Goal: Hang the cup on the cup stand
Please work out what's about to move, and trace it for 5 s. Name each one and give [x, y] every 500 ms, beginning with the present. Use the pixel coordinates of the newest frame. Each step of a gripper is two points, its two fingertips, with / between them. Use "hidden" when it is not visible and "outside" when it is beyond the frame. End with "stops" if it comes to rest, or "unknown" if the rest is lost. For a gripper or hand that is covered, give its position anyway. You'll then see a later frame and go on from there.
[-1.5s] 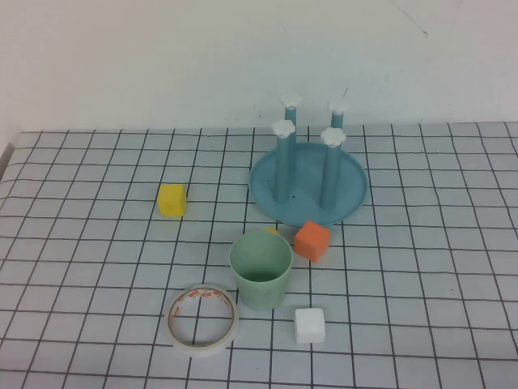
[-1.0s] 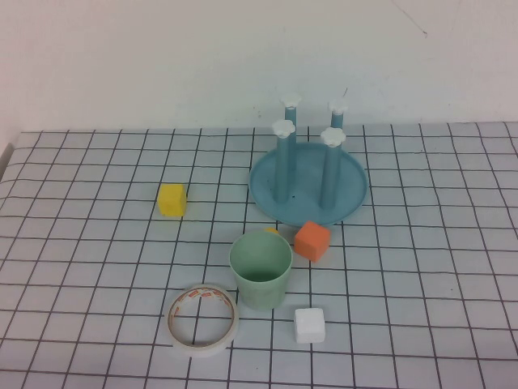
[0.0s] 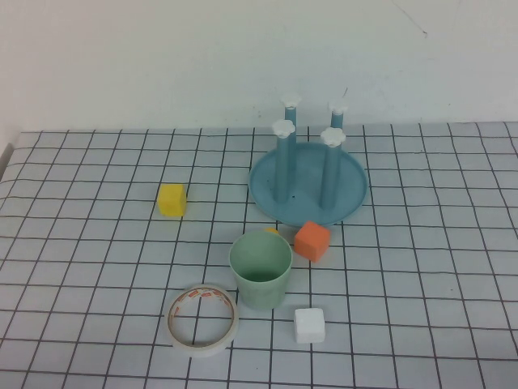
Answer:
light green cup: [261, 270] [261, 270] [261, 270] [261, 270] [261, 270] [248, 238] [231, 198] [203, 145] [149, 66] [188, 93] [214, 108]
robot's left gripper: outside [3, 362]/[3, 362] [52, 247]/[52, 247] [179, 226]/[181, 228] [223, 225]/[260, 249] [247, 257]/[254, 261] [247, 157]/[248, 158] [173, 122]/[175, 123] [106, 41]/[108, 42] [161, 85]/[162, 85] [176, 90]/[177, 90]
robot's right gripper: outside outside outside outside outside outside outside outside outside outside [499, 112]/[492, 150]

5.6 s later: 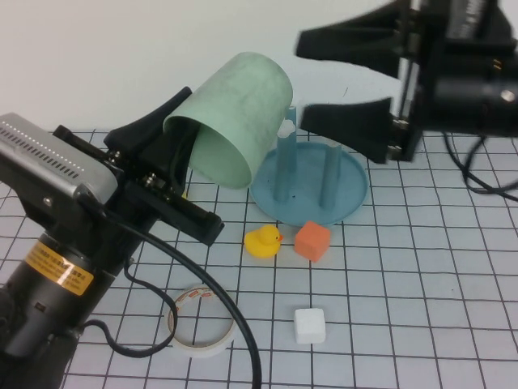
light green cup: [231, 119] [219, 113] [222, 115] [223, 118] [222, 118] [223, 118] [224, 113] [230, 89] [236, 64] [300, 42] [271, 34]
robot's left gripper: [195, 97]/[197, 98] [189, 94]/[191, 94] [190, 94]/[191, 95] [190, 95]/[191, 96] [187, 98]/[188, 99] [180, 96]/[181, 97] [180, 96]/[182, 97] [150, 98]/[188, 116] [58, 186]/[83, 197] [66, 292]/[67, 292] [72, 298]/[72, 298]
robot's right gripper: [295, 48]/[303, 115] [255, 40]/[269, 106] [237, 49]/[256, 113] [199, 68]/[228, 126] [203, 67]/[234, 122] [205, 68]/[233, 118] [204, 68]/[233, 117] [206, 63]/[237, 106] [198, 13]/[246, 3] [254, 24]/outside outside

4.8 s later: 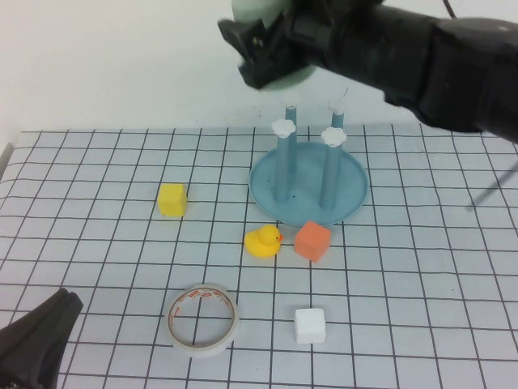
light green cup: [273, 40] [268, 24] [280, 19] [295, 26] [310, 33] [316, 42] [309, 57] [305, 68] [306, 73] [299, 62] [289, 64]
robot's left gripper: [72, 298]/[72, 298] [72, 298]/[72, 298] [76, 302]/[76, 302] [76, 302]/[76, 302] [80, 308]/[80, 308] [86, 316]/[86, 317] stops
robot's right gripper: [236, 24]/outside outside outside outside outside [292, 28]/[332, 24] [284, 34]/[323, 28] [280, 45]/[318, 36] [276, 52]/[314, 44] [282, 49]/[321, 42] [256, 38]/[295, 22]

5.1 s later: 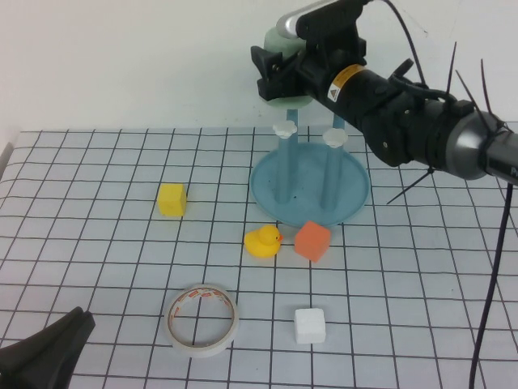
light green cup: [287, 68] [300, 73] [295, 83] [290, 119] [293, 118] [288, 119] stops
robot's right gripper: [256, 47]/[295, 31] [274, 50]/[313, 42] [273, 56]/[314, 47] [274, 61]/[314, 51] outside outside outside outside outside outside outside

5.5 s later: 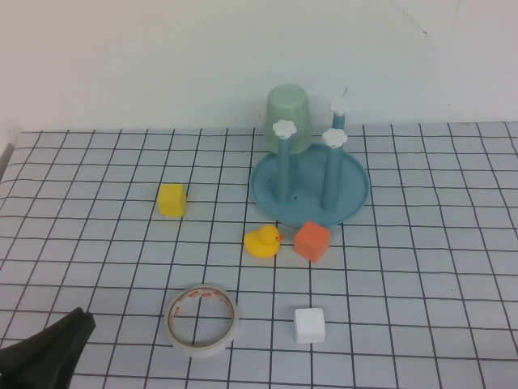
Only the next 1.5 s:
robot's left gripper: [86, 317]/[86, 318] [5, 335]/[5, 335] outside outside

